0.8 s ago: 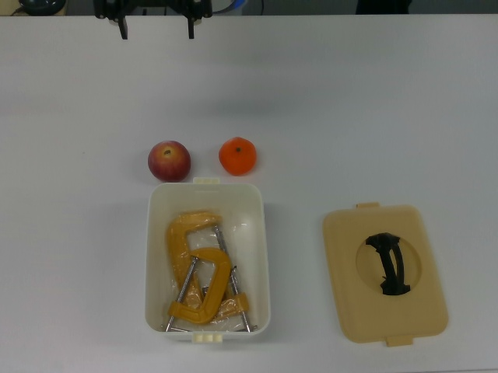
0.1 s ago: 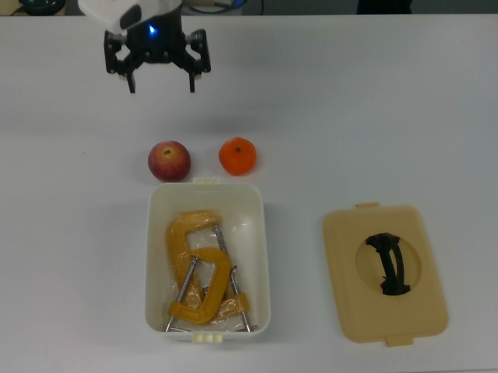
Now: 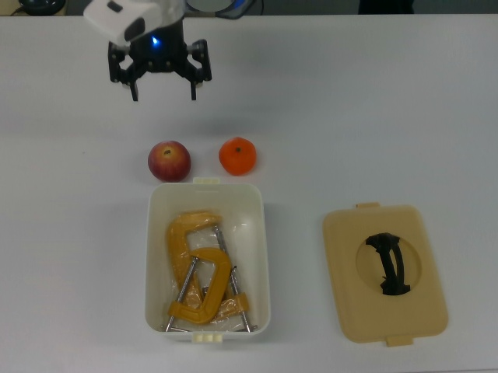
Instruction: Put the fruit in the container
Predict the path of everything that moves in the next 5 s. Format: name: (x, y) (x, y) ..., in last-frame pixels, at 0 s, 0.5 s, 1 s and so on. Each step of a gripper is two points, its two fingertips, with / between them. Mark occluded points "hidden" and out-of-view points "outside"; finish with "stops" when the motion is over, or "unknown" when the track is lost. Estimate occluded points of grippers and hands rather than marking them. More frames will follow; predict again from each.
red apple: (170, 162) (170, 162) (170, 162) (170, 162) (174, 147) (177, 168) (192, 233) (186, 231) stops
gripper: (138, 98)/(191, 97) (149, 136)/(196, 134) (150, 154)/(195, 151) (152, 158)/(189, 155) (150, 138)/(192, 136) (153, 156)/(199, 158) (156, 163)/(210, 165) (171, 140)/(223, 137) (205, 136)/(251, 129) (213, 146)/(256, 138) (218, 151)/(253, 143)

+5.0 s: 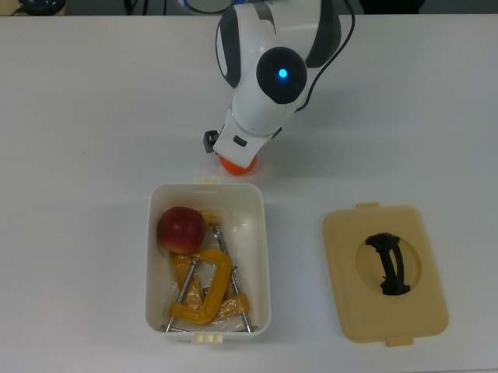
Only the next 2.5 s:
orange: (238, 156) (239, 161) (226, 161) (211, 175) (209, 218) (238, 235)
gripper: (218, 151)/(252, 144) (221, 155)/(252, 148) (207, 154)/(244, 149) (190, 158)/(230, 154) (176, 183)/(223, 182) (149, 140)/(203, 139)

